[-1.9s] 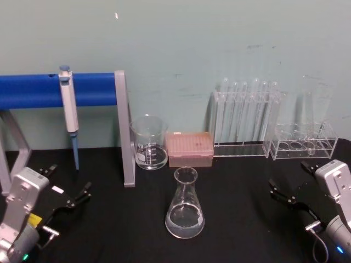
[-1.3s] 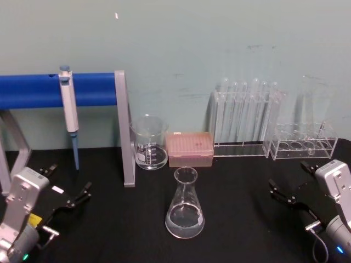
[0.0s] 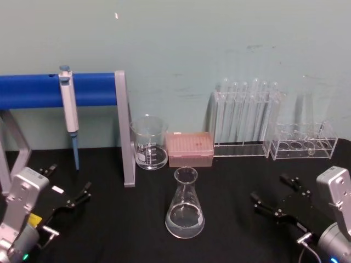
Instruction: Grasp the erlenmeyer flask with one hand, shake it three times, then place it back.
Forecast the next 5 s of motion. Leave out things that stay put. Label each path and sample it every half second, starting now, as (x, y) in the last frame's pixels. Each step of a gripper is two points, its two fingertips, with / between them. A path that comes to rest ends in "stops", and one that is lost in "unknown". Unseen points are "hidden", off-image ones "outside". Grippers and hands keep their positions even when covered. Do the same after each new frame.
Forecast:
robot's right gripper: (256, 199)/(284, 180) (231, 208)/(257, 185) (210, 211)/(233, 186) (199, 208)/(221, 183) (189, 202)/(211, 178) (182, 197)/(202, 172) (178, 195)/(198, 170) (177, 195)/(197, 171) (178, 195)/(198, 171) (179, 193)/(196, 172) (183, 188)/(192, 177)

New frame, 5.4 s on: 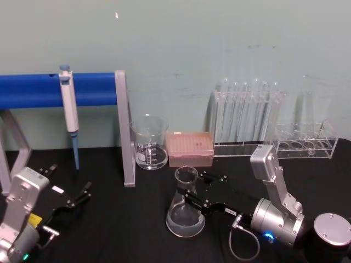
glass erlenmeyer flask: (186, 204) (187, 200) (194, 180) (191, 180) (185, 185) (179, 191) (172, 197) (196, 176) (201, 175) (205, 173) (210, 171)
robot's right gripper: (183, 188)/(192, 177) (183, 186)/(193, 174) (192, 162)/(203, 152) (202, 152)/(214, 143) (199, 155)/(211, 145) (178, 174)/(189, 161) (171, 181)/(182, 167) (195, 160)/(208, 149) (237, 143)/(253, 136) (238, 144)/(254, 138) (199, 160)/(213, 150)

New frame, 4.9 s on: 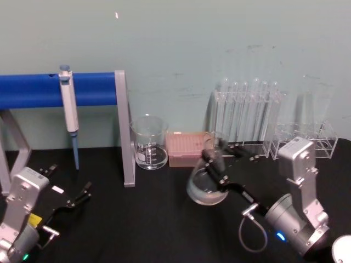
glass erlenmeyer flask: (209, 172) (214, 169) (218, 165) (223, 162) (245, 157) (240, 159) (216, 167) (189, 180) (187, 182) (187, 182) (187, 187)
robot's right gripper: (209, 155)/(223, 146) (176, 172)/(189, 160) (182, 166)/(195, 154) (226, 144)/(241, 137) (254, 137)/(270, 132) (250, 138)/(266, 133) (217, 149)/(231, 141) (189, 163)/(201, 152) (186, 165)/(198, 154) (186, 165)/(198, 154) (186, 168)/(197, 158)

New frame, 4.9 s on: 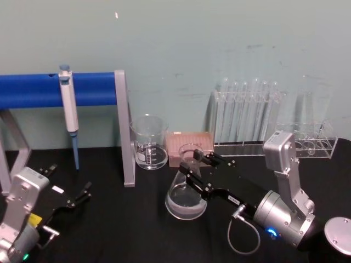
glass erlenmeyer flask: (187, 185) (186, 192) (183, 198) (181, 202) (179, 205) stops
robot's right gripper: (186, 167)/(198, 157) (184, 174)/(195, 163) (179, 181)/(189, 170) (177, 185)/(187, 174) (176, 189)/(185, 177) (175, 191)/(185, 179) (175, 192)/(184, 180) (175, 192)/(184, 181) (175, 193)/(184, 181) (173, 196)/(186, 181) (170, 201)/(190, 176)

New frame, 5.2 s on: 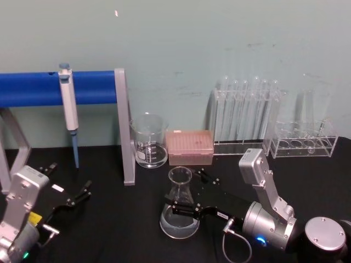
robot's right gripper: (170, 201)/(190, 175) (170, 201)/(190, 175) (174, 206)/(194, 180) (193, 211)/(213, 185) (218, 182)/(243, 162) (235, 167)/(265, 155) (233, 178)/(263, 166) (231, 180)/(261, 169) stops

